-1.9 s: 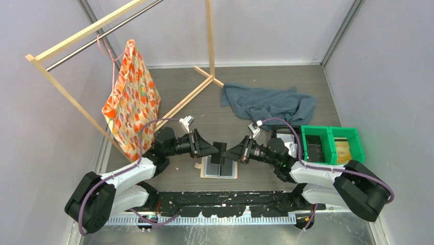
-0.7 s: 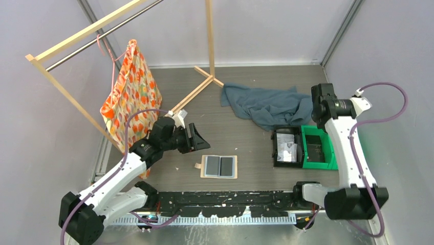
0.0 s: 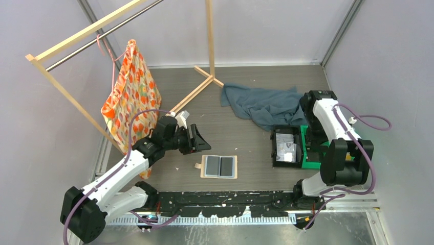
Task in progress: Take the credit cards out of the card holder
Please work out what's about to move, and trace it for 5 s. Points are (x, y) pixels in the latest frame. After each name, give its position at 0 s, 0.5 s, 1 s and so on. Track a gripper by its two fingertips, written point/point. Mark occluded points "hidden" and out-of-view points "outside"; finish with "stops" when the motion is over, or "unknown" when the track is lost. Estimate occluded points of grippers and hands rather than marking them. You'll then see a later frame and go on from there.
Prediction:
robot's left gripper: (202, 150)/(210, 147) (202, 150)/(210, 147) (201, 150)/(210, 147) (203, 150)/(211, 147) (202, 159)/(209, 156) (204, 160)/(209, 158) (205, 162)/(210, 160) (208, 160)/(213, 158) (209, 164)/(214, 162) (209, 164)/(214, 162) (219, 166)/(224, 165)
robot's right gripper: (315, 148)/(315, 148) (309, 154)/(309, 155) (306, 153)/(306, 156) (308, 139)/(309, 145) (261, 122)/(271, 129) (229, 158)/(233, 159) (221, 163)/(223, 163) (220, 162)/(222, 162) (218, 163)/(219, 163) (224, 162)/(226, 163) (234, 162)/(235, 163)

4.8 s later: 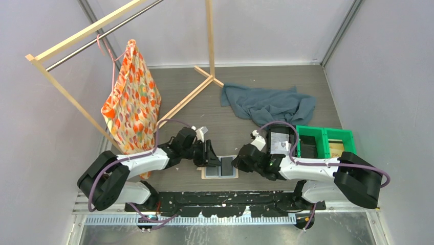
black credit card: (227, 167) (227, 167) (226, 167) (225, 166) (223, 166) (222, 165) (221, 165) (220, 165) (220, 165) (218, 165) (216, 166)
robot's left gripper: (216, 165)/(221, 163) (219, 167)/(224, 166) (219, 167)/(224, 165) (219, 167)/(224, 165) (219, 167)/(222, 166) (218, 166)/(219, 165) (218, 166)/(218, 165) (215, 167)/(217, 166) (216, 166)/(216, 166) (214, 164)/(214, 164) (210, 166)/(210, 166)
robot's right gripper: (232, 162)/(234, 163) (235, 164)/(236, 164) (232, 162)/(233, 163) (231, 163)/(232, 164) (228, 163)/(229, 163) (227, 163)/(228, 163) (226, 163)/(227, 163) stops

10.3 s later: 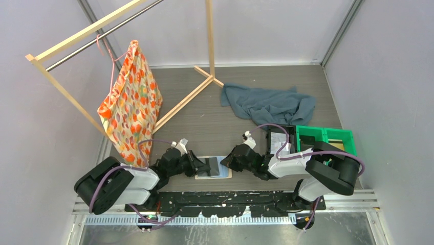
black credit card: (212, 167) (208, 166) (204, 163) (211, 166) (214, 161) (214, 159) (214, 158) hidden hidden hidden hidden
robot's left gripper: (209, 168)/(210, 167) (206, 166)/(206, 165) (200, 165)/(200, 164) (208, 166)/(209, 166) (210, 162)/(211, 162) (210, 159)/(210, 159) (210, 159)/(210, 158) (206, 160)/(212, 156) stops
robot's right gripper: (222, 162)/(222, 162) (222, 162)/(222, 162) (223, 160)/(232, 164) (216, 159)/(222, 162) (213, 162)/(215, 163) (214, 162)/(215, 163) (215, 160)/(215, 160) (236, 145)/(236, 145) (294, 129)/(294, 129) (303, 129)/(303, 129) (311, 142)/(311, 142)

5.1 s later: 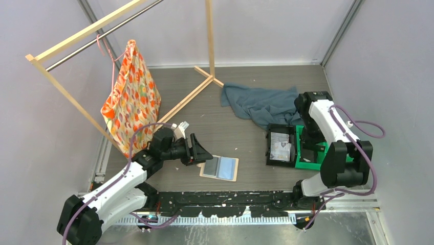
robot's right gripper: (310, 146)/(310, 147) (308, 156)/(308, 156) (307, 158)/(307, 158) (307, 152)/(308, 156) (310, 136)/(311, 139) (252, 143)/(260, 147) (230, 162)/(232, 163) (233, 165)/(235, 165) stops

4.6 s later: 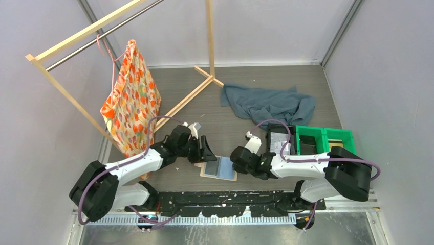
robot's right gripper: (234, 165)/(235, 165) (234, 165)/(235, 165) (234, 165)/(235, 165) (235, 165)/(236, 165) (230, 161)/(232, 162) (227, 165)/(229, 165) (227, 165)/(229, 165) (228, 165)/(230, 165) (231, 165)/(234, 165) (223, 162)/(226, 163) (224, 164)/(226, 165)

